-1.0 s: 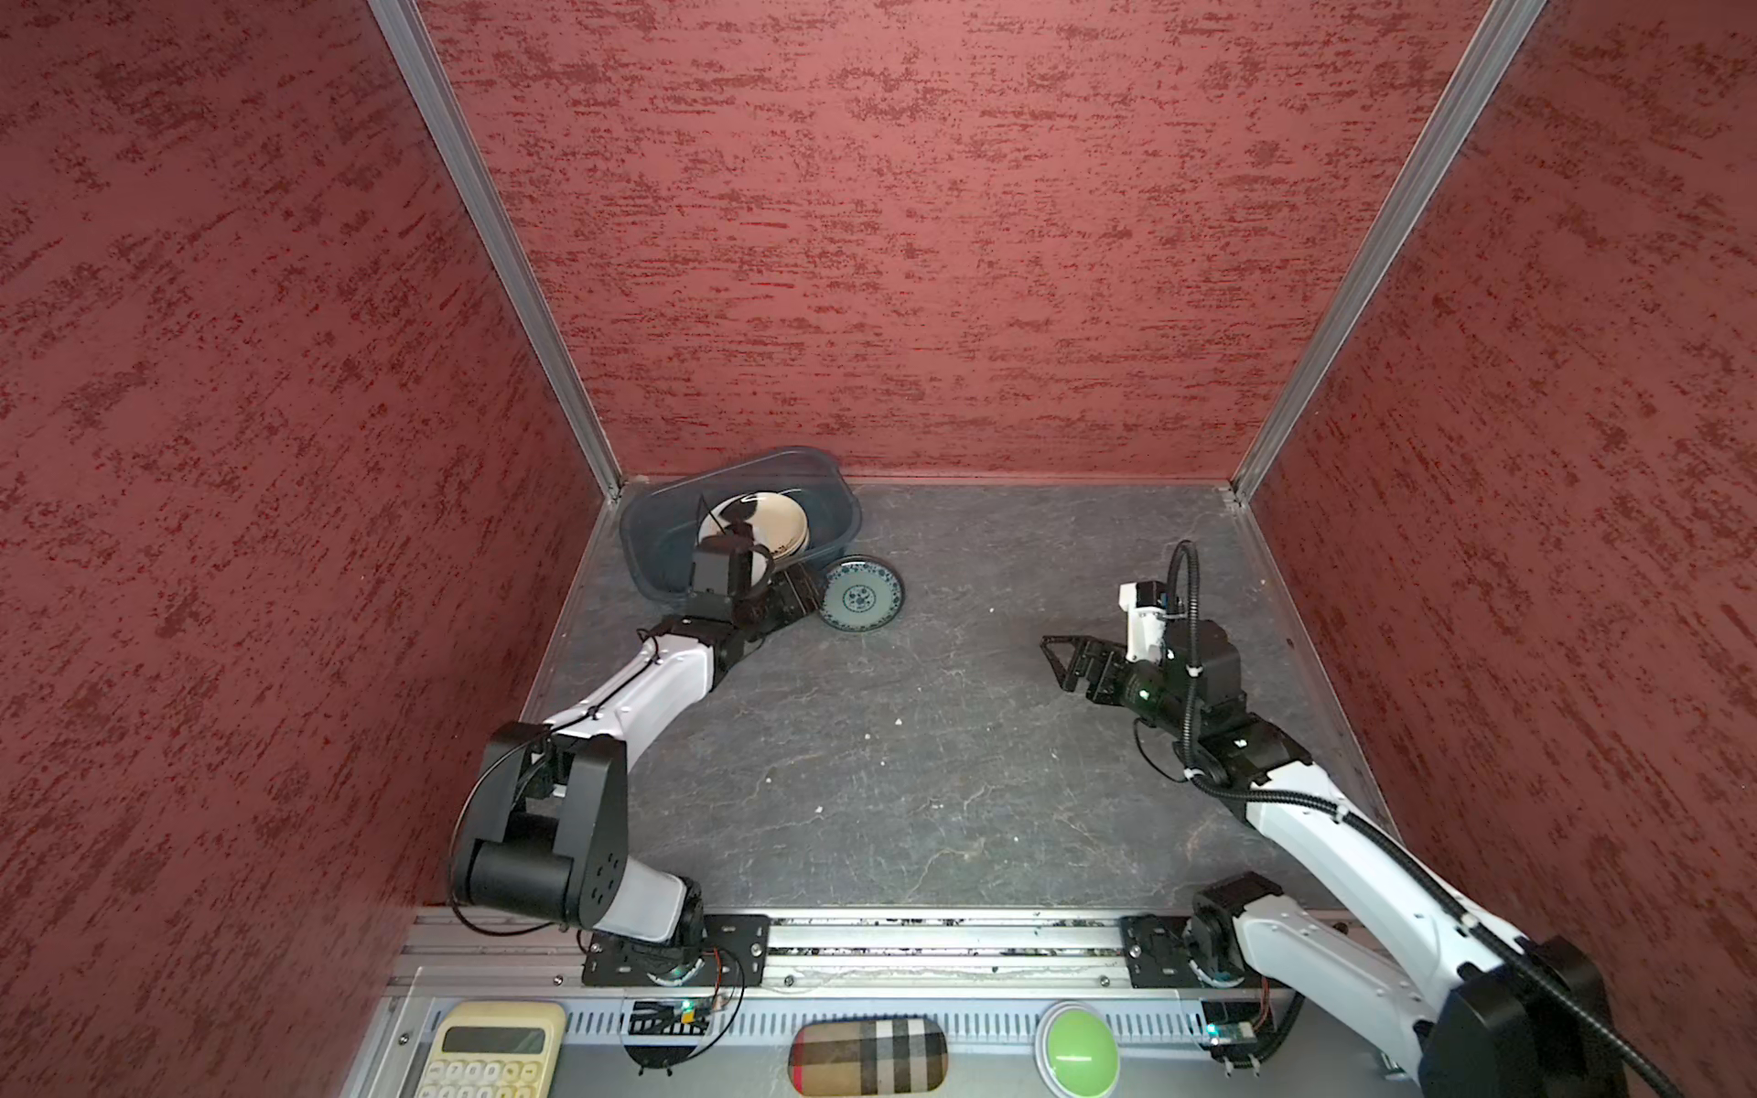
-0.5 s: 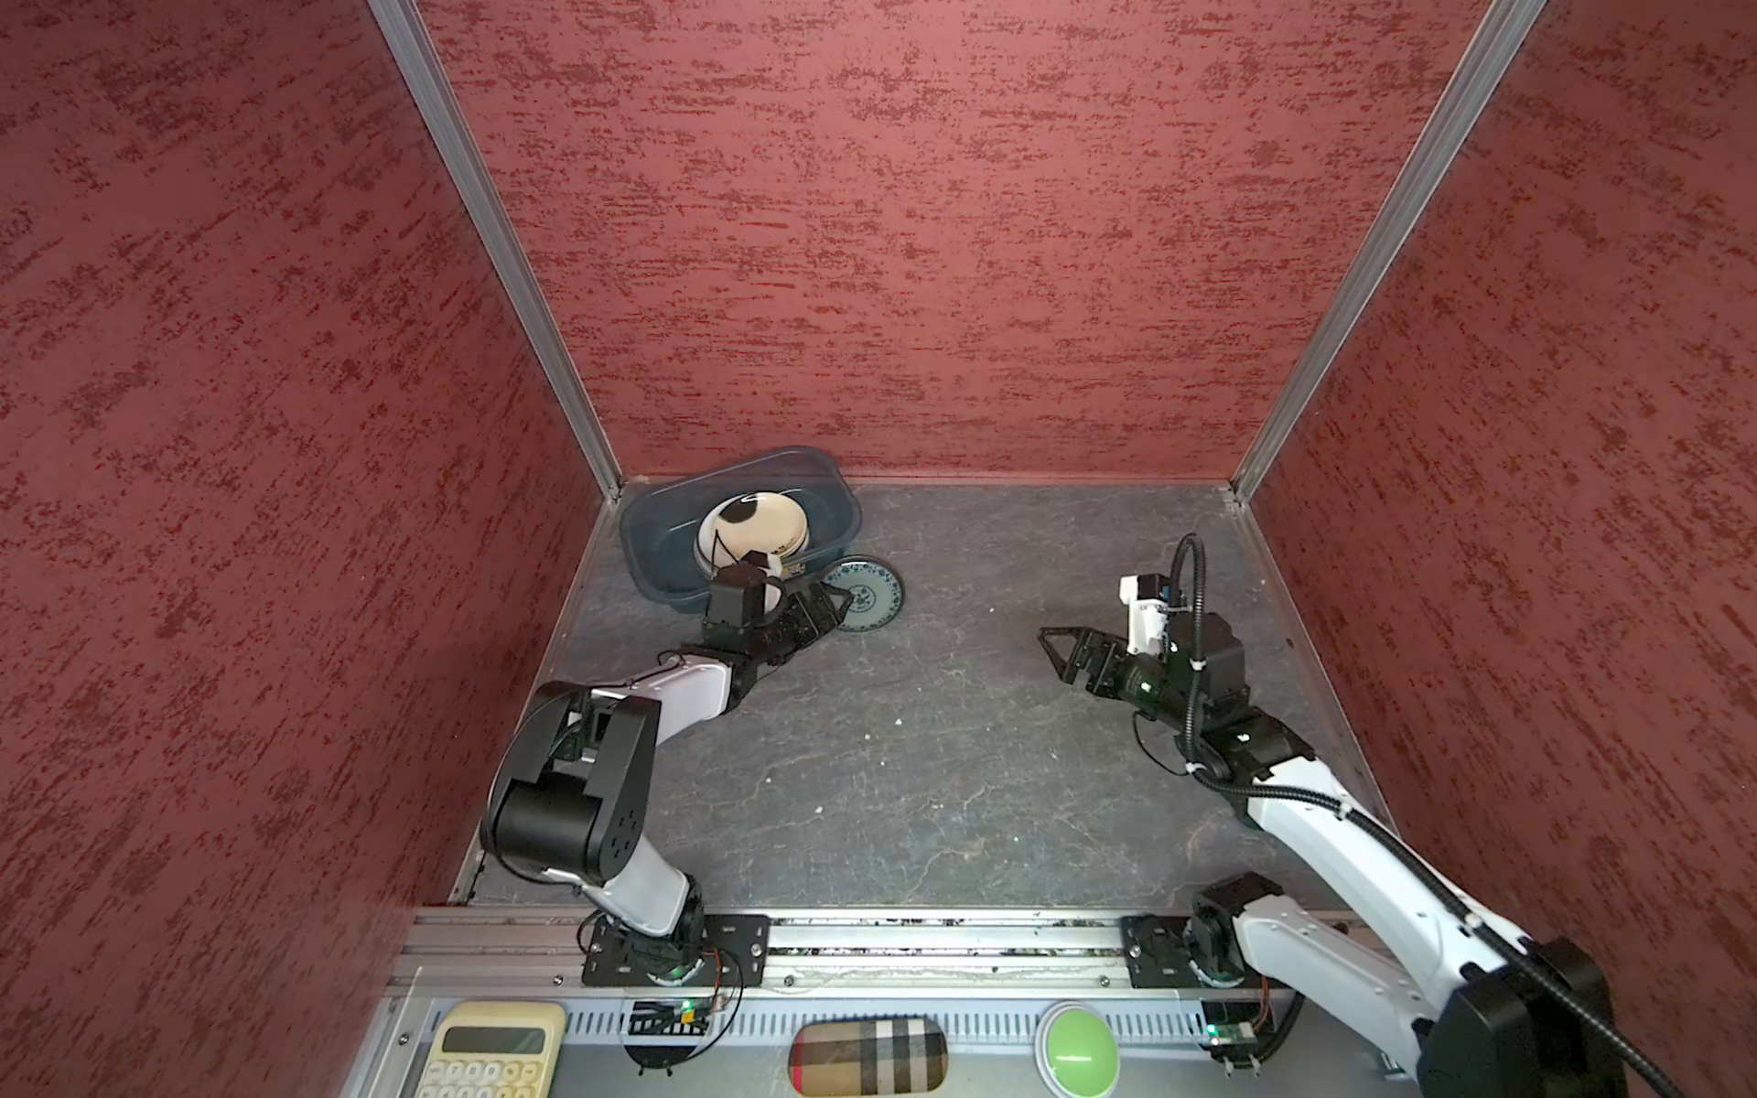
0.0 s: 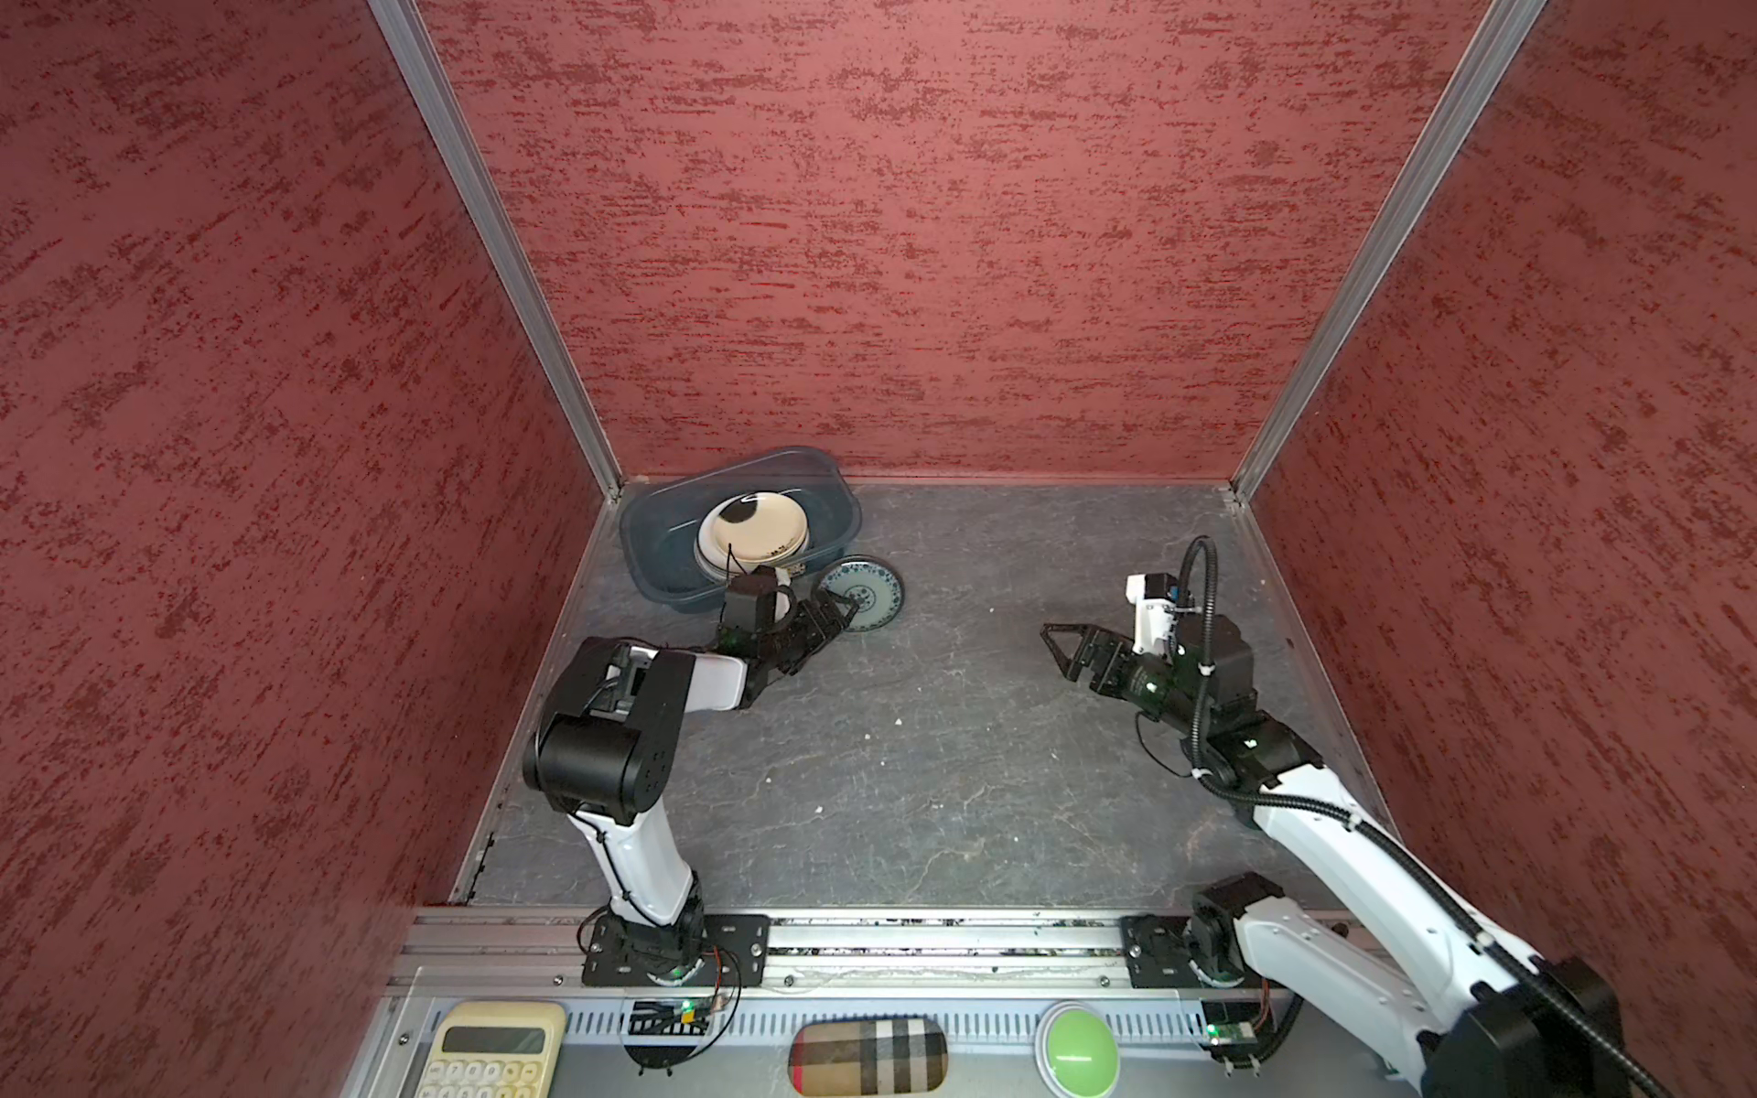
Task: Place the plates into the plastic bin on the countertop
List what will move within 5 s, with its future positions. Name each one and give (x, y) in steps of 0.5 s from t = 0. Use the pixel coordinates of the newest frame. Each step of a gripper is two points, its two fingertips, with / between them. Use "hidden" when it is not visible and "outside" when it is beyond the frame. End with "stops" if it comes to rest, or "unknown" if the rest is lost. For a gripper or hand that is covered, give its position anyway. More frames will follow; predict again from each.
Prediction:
blue patterned plate: (862, 593) (865, 590) (873, 585) (877, 581) (878, 579) (878, 579) (886, 582) (892, 588) (899, 583) (902, 561) (839, 520)
robot's left gripper: (822, 637)/(857, 606) (833, 626)/(864, 599) (839, 617)/(866, 592) (847, 614)/(866, 597) (850, 616)/(859, 608) (851, 616)/(858, 610) (860, 615)/(862, 613) (862, 615)/(863, 613) (864, 628)/(865, 627) (866, 586)/(867, 585) (806, 547)/(808, 546)

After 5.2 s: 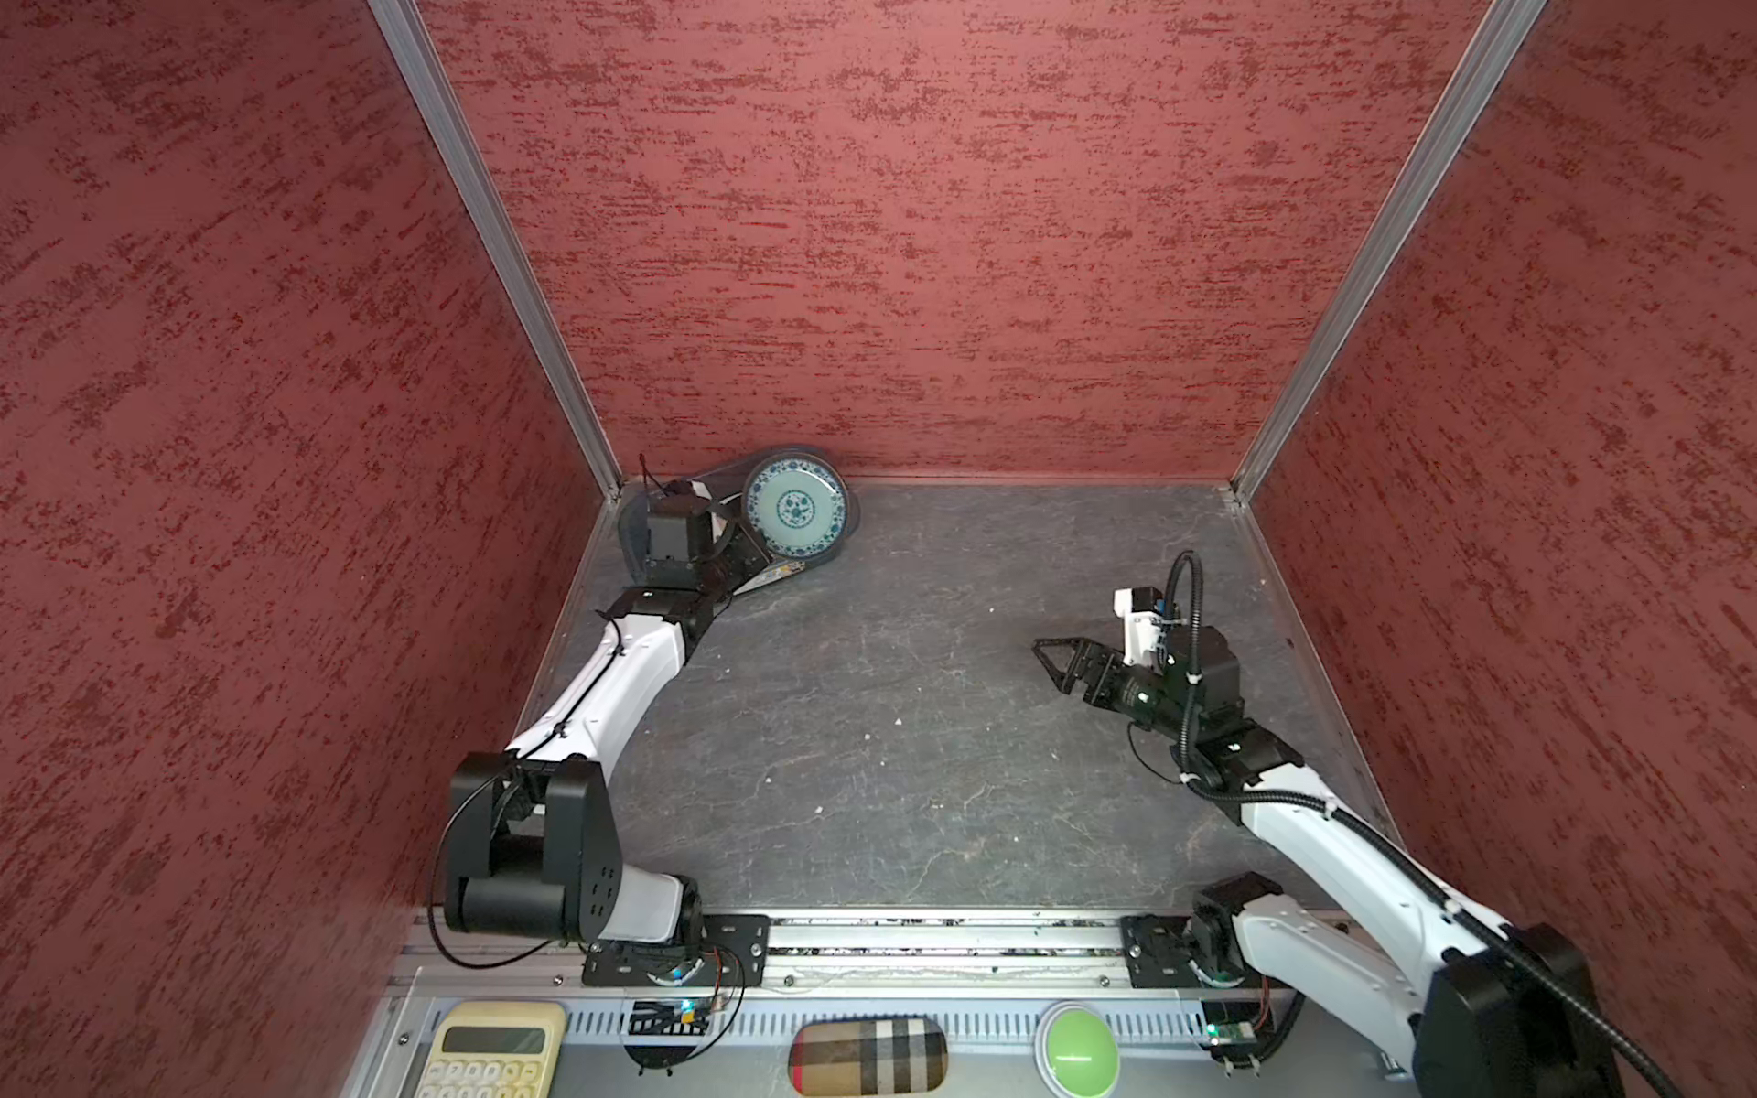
blue patterned plate: (796, 508) (748, 501) (751, 509) stops
robot's left gripper: (761, 539)/(762, 538) (709, 527)/(710, 526) (723, 533)/(724, 532) (722, 543)/(733, 532) (701, 558)/(745, 522) (672, 572)/(726, 542) (670, 611)/(736, 599) (693, 639)/(758, 638) (665, 612)/(730, 602) (678, 614)/(741, 608) (691, 609)/(754, 607)
robot's right gripper: (1036, 644)/(1075, 657) (1037, 645)/(1077, 658) (1040, 647)/(1081, 661) (1041, 647)/(1082, 661) (1043, 647)/(1085, 662) (1073, 627)/(1125, 642) (1188, 637)/(1258, 669) (1222, 651)/(1290, 692) (1212, 644)/(1277, 680) (1166, 608)/(1231, 626) (1162, 605)/(1226, 621)

